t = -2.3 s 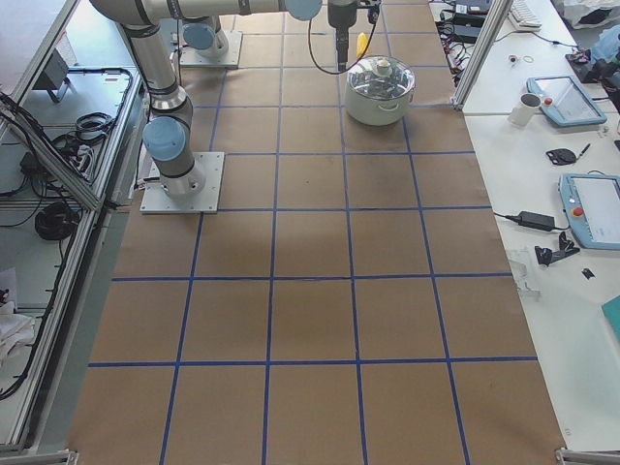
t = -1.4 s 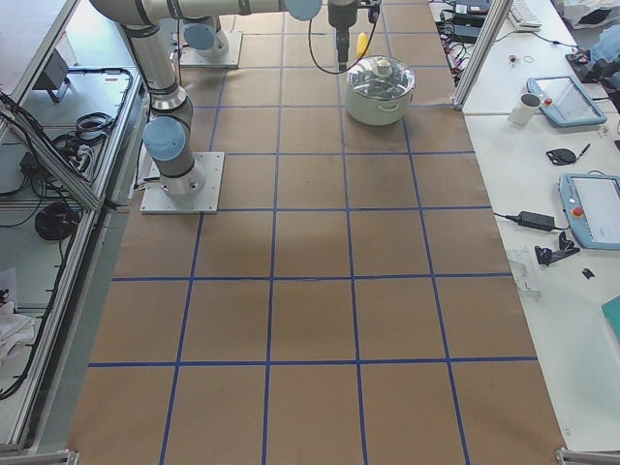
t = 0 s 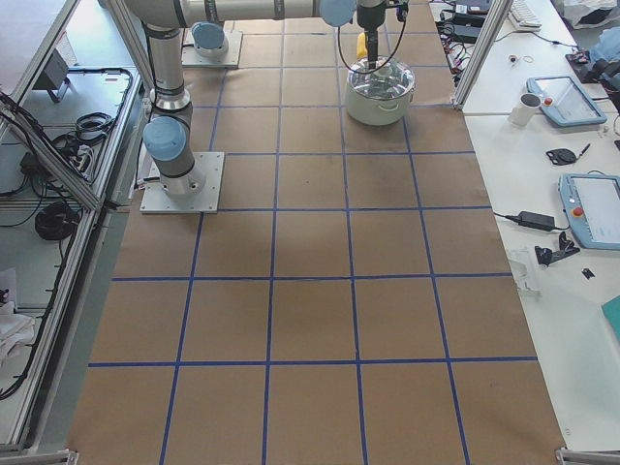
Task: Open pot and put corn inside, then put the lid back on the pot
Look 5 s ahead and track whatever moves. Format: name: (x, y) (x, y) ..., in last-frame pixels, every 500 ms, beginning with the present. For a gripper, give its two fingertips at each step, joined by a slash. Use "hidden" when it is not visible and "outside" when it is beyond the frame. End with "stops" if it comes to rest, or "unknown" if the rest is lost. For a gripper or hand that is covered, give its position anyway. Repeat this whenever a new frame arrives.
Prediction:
glass pot lid: (381, 77) (381, 77) (381, 77) (381, 77) (381, 76) (381, 74) (382, 69) (384, 61) (372, 71) (365, 77) (363, 80)
yellow corn cob: (362, 46) (362, 46) (362, 46) (362, 46) (362, 46) hidden hidden hidden (388, 14) (387, 26) (385, 48)
robot's left gripper: (368, 23)/(350, 28) (370, 33)/(352, 37) (369, 40)/(352, 43) (372, 43)/(354, 46) (372, 48)/(354, 51) (369, 53)/(356, 54) (371, 46)/(362, 48) (375, 26)/(368, 29) (384, 12)/(377, 17) (392, 26)/(384, 31) (389, 56)/(381, 60)
robot's right gripper: (371, 51)/(373, 69) (388, 51)/(389, 69) (386, 59)/(388, 76) (384, 62)/(386, 78) (381, 64)/(384, 78) (381, 66)/(383, 76) (384, 59)/(386, 68) (384, 51)/(386, 60) (373, 56)/(376, 66) (364, 66)/(368, 76) (363, 68)/(367, 77)

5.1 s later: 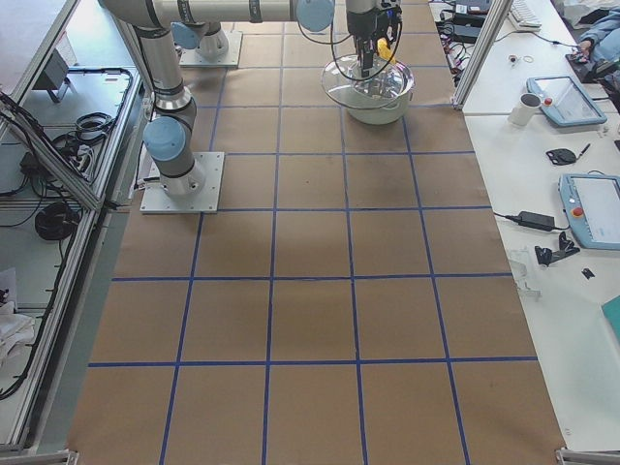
glass pot lid: (362, 80) (362, 80) (362, 80) (363, 80) (369, 74) (374, 68) (380, 63) (384, 61) (387, 60) (385, 64) (383, 67)
yellow corn cob: (385, 51) (384, 64) (383, 77) (382, 88) stops
robot's left gripper: (389, 58)/(381, 62) (389, 69)/(380, 73) (389, 73)/(380, 77) (395, 58)/(374, 70) (390, 37)/(372, 50) (381, 6)/(370, 19) outside/(356, 6) outside/(342, 7) outside/(335, 13) stops
robot's right gripper: (363, 68)/(367, 77) (363, 68)/(367, 77) (363, 67)/(366, 76) (363, 66)/(366, 76) (363, 66)/(366, 76) (368, 64)/(372, 74) (379, 50)/(383, 59) (384, 50)/(386, 59) (389, 50)/(390, 60) (389, 56)/(389, 65) (385, 57)/(385, 66)

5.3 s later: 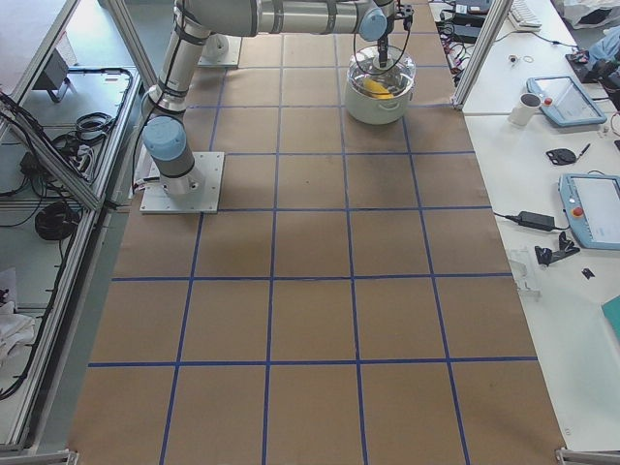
robot's left gripper: (336, 2)/(336, 15) (336, 2)/(336, 16) (336, 3)/(336, 16) (336, 3)/(336, 17) (336, 3)/(336, 16) outside/(335, 9) outside outside stops
robot's right gripper: (383, 60)/(384, 69) (381, 64)/(382, 73) (382, 66)/(383, 74) (382, 67)/(382, 76) (382, 68)/(382, 76) (383, 65)/(383, 77) (383, 51)/(385, 67) (378, 56)/(380, 72) (377, 52)/(380, 68) (363, 46)/(365, 63) (356, 46)/(357, 63)

